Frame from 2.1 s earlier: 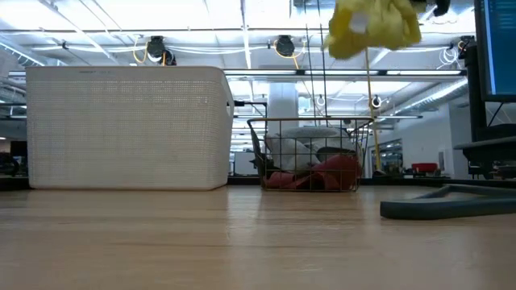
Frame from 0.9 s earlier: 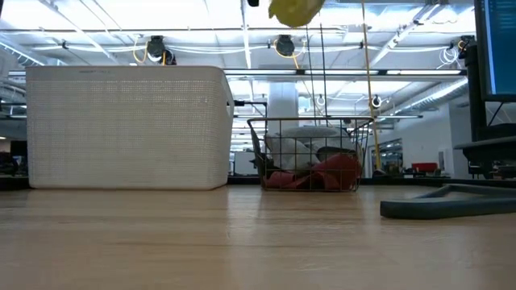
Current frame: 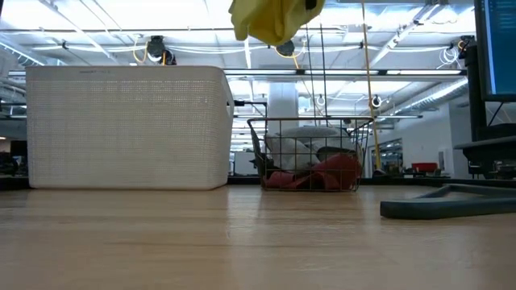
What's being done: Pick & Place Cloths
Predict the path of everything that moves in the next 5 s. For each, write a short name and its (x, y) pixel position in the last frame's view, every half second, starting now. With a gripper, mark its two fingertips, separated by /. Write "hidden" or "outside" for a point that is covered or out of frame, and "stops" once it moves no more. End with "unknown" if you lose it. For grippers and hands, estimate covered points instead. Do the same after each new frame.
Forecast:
yellow cloth: (277, 6) (264, 12) (222, 2) (162, 28) (137, 62) hidden hidden hidden hidden hidden hidden
robot's left gripper: outside outside outside (190, 2)/outside (171, 42)/(175, 41) (160, 93)/(164, 94) (163, 118)/(167, 119) (152, 122)/(168, 126) (159, 82)/(181, 76) outside outside

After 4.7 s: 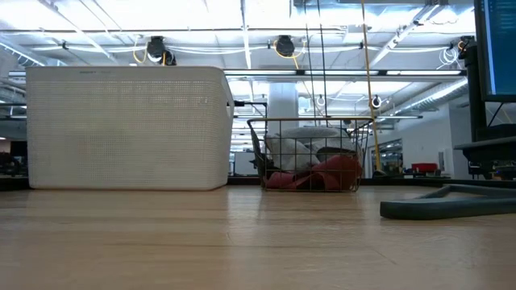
robot's left gripper: outside outside outside (142, 1)/outside (130, 15)/outside (124, 25)/outside stops
robot's right gripper: outside outside outside outside outside (461, 2)/(461, 3) outside (442, 43)/(441, 43) (439, 42)/(438, 42) (439, 32)/(438, 32) (439, 31)/(438, 32)

